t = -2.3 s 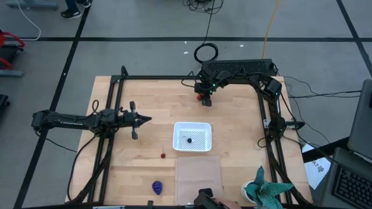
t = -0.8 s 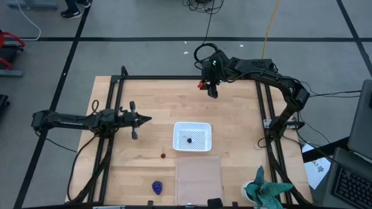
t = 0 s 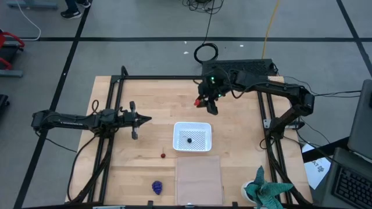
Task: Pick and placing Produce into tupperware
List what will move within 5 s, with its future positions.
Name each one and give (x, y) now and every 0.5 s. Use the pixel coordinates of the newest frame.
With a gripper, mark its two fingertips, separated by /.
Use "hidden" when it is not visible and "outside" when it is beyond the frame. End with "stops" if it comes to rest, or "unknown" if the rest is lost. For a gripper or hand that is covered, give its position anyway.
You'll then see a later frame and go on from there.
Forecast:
red strawberry: (197, 103) (199, 115) (201, 119) (205, 119) (201, 123) (198, 127) (198, 132) (198, 136) stops
robot's right gripper: (198, 106)/(197, 102) (198, 121)/(198, 117) (201, 121)/(201, 116) (204, 122)/(204, 117) (200, 126)/(200, 121) (197, 131)/(196, 126) (196, 137)/(196, 133) stops

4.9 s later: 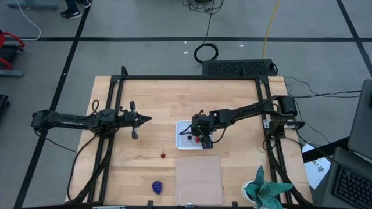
robot's right gripper: (197, 140)/(196, 133) (194, 133)/(193, 125) (188, 140)/(188, 139) (184, 151)/(184, 151) (184, 153)/(184, 153) (185, 138)/(185, 138) (184, 133)/(184, 133) (179, 129)/(179, 129) (178, 128)/(178, 128) (179, 124)/(179, 124) (179, 116)/(179, 116)

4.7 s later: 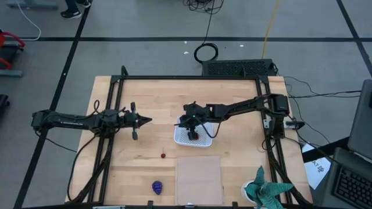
robot's right gripper: (178, 126)/(178, 126) (181, 112)/(181, 112) (182, 112)/(182, 112) (184, 113)/(184, 113) (183, 115)/(183, 115) (183, 117)/(183, 117) (185, 108)/(185, 108) (212, 105)/(212, 105) (228, 112)/(228, 112) (231, 111)/(231, 111) (232, 112)/(232, 112)

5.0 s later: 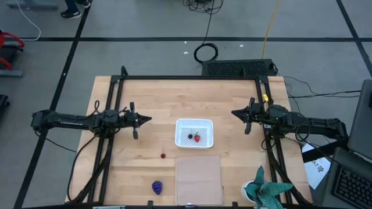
robot's left gripper: (152, 118)/(152, 119) (152, 119)/(152, 120) (152, 121)/(152, 121) (151, 133)/(151, 133) (149, 140)/(149, 140) (150, 146)/(150, 146) (153, 165)/(153, 165) (155, 174)/(154, 175) (160, 181)/(157, 191) (158, 175)/(156, 192) (159, 179)/(158, 196)

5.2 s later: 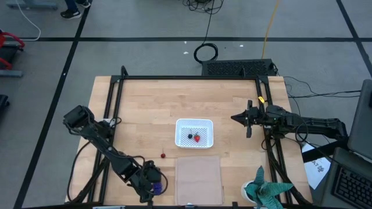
purple grape bunch: (157, 188) (157, 188) (157, 187) (158, 186) (158, 183) (158, 179) (159, 171) (158, 149) (152, 132) (149, 119) (148, 112)
robot's left gripper: (158, 179)/(157, 196) (158, 178)/(158, 195) (160, 176)/(160, 192) (160, 177)/(159, 191) (159, 180)/(157, 192) (160, 180)/(158, 189) (161, 167)/(159, 177) (165, 143)/(162, 153) (157, 127)/(155, 137) (153, 112)/(152, 121) (153, 106)/(152, 115)

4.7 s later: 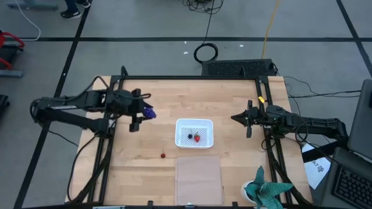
purple grape bunch: (149, 113) (146, 111) (149, 112) (152, 114) (154, 115) (168, 116) (180, 122) (189, 128) (191, 134) stops
robot's left gripper: (153, 108)/(153, 117) (152, 106)/(151, 115) (152, 106)/(151, 115) (156, 110)/(155, 119) (156, 109)/(156, 118) (170, 109)/(170, 117) (188, 118)/(186, 127) (193, 123)/(192, 132) (193, 129)/(192, 137) (191, 129)/(191, 137) (193, 131)/(193, 139)

